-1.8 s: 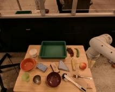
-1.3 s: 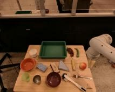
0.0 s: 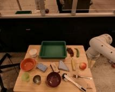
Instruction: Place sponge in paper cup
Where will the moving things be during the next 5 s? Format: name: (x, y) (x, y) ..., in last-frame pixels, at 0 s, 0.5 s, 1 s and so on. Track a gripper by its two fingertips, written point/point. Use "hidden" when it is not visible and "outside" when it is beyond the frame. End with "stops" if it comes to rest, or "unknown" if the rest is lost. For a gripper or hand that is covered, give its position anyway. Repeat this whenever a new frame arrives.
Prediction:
robot's right gripper: (89, 67)/(85, 54) (86, 67)/(83, 54) (72, 68)/(72, 55) (72, 68)/(72, 55) (67, 66)/(71, 54) (55, 66)/(58, 53) (46, 66)/(49, 53) (42, 67)/(44, 54) (42, 67)/(45, 54) (44, 68)/(48, 57) (43, 70)/(48, 59)

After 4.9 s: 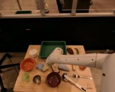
blue sponge: (42, 67) (42, 67) (42, 67) (42, 67) (42, 67) (43, 66) (43, 65) (42, 61) (41, 58) (41, 56) (39, 53)
robot's right gripper: (43, 70)/(48, 59) (41, 72)/(47, 62) (41, 74)/(47, 64) (41, 72)/(45, 65) (43, 69)/(44, 67) (45, 69)/(45, 68) (45, 67)/(45, 66) (44, 63)/(44, 62) (44, 58)/(44, 58) (44, 57)/(44, 56) (42, 54)/(42, 53)

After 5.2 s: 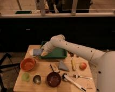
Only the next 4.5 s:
blue sponge: (38, 52) (36, 51) (35, 50) (32, 48) (32, 48) (32, 48) (32, 49) (32, 49) (32, 50) (32, 51)
robot's right gripper: (41, 53)/(41, 52) (39, 52)/(39, 51) (37, 50)/(37, 49) (35, 49)/(35, 48) (34, 49)/(34, 49) (34, 50)/(34, 49) (34, 50)/(34, 49) (35, 52)/(34, 47) (35, 54)/(34, 45) (35, 54)/(34, 45)

